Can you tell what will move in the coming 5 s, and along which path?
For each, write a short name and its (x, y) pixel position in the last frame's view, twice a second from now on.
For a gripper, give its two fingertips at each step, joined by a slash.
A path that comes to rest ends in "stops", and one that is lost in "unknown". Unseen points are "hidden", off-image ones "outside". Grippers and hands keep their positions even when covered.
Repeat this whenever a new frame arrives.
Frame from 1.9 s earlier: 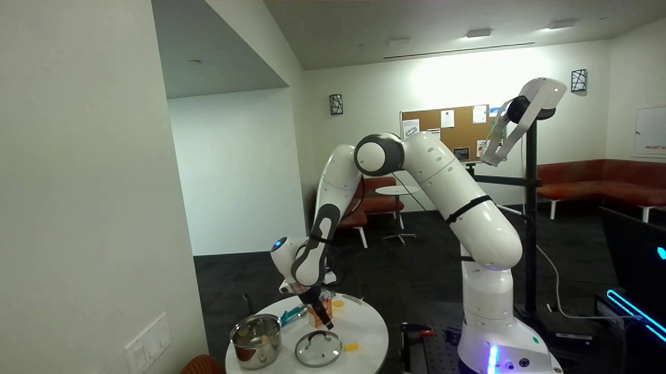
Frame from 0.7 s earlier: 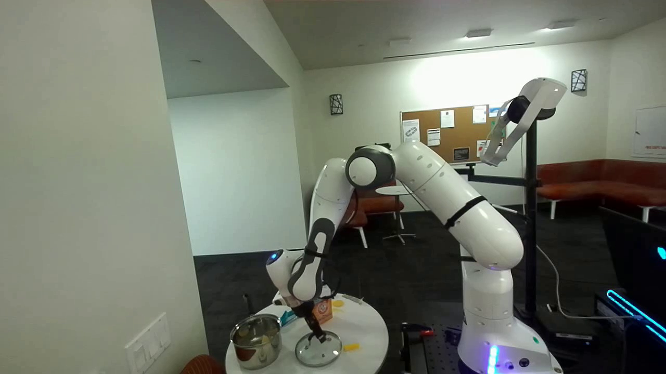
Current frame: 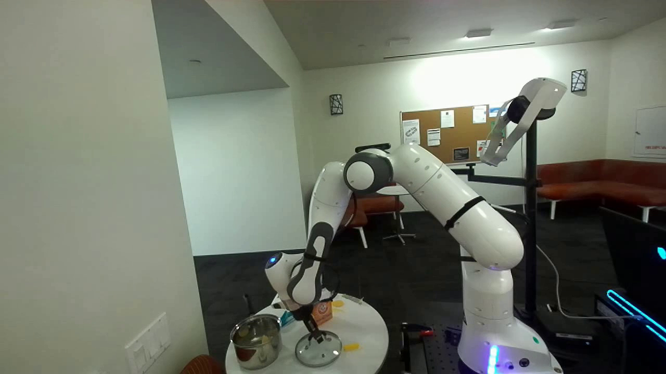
glass pot lid: (318, 348) (316, 347) (314, 345) (309, 334) (305, 323) (298, 312) (282, 302) (271, 302) (265, 306) (261, 313) (259, 317)
gripper: (316, 335)/(320, 341) (317, 338)/(318, 339) (314, 336)/(315, 337) (309, 326)/(310, 327) (308, 313)/(309, 315) (300, 303)/(300, 304) (283, 296)/(284, 297) (272, 293)/(272, 294) (266, 298)/(266, 299) (262, 304)/(262, 305) (260, 308)/(261, 310)

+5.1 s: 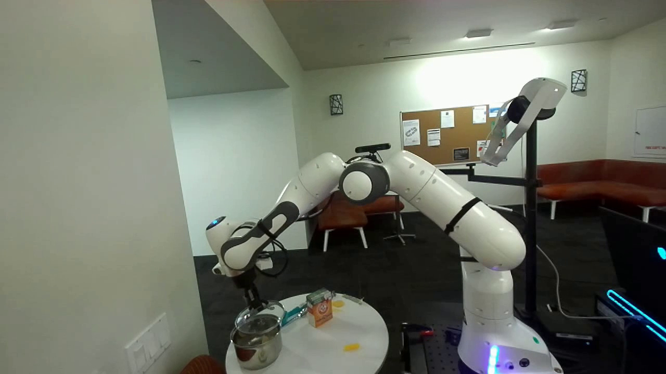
glass pot lid: (259, 318) (258, 321) (257, 324) (256, 327) (255, 328) stops
gripper: (260, 309)/(260, 310) (259, 311)/(259, 313) (257, 316)/(257, 317) (256, 317)/(257, 318) (255, 319)/(256, 320) (254, 322)/(255, 323) (253, 322)/(254, 323) (251, 318)/(254, 325) (247, 307)/(252, 321) (242, 276)/(245, 290) (266, 249)/(268, 259)

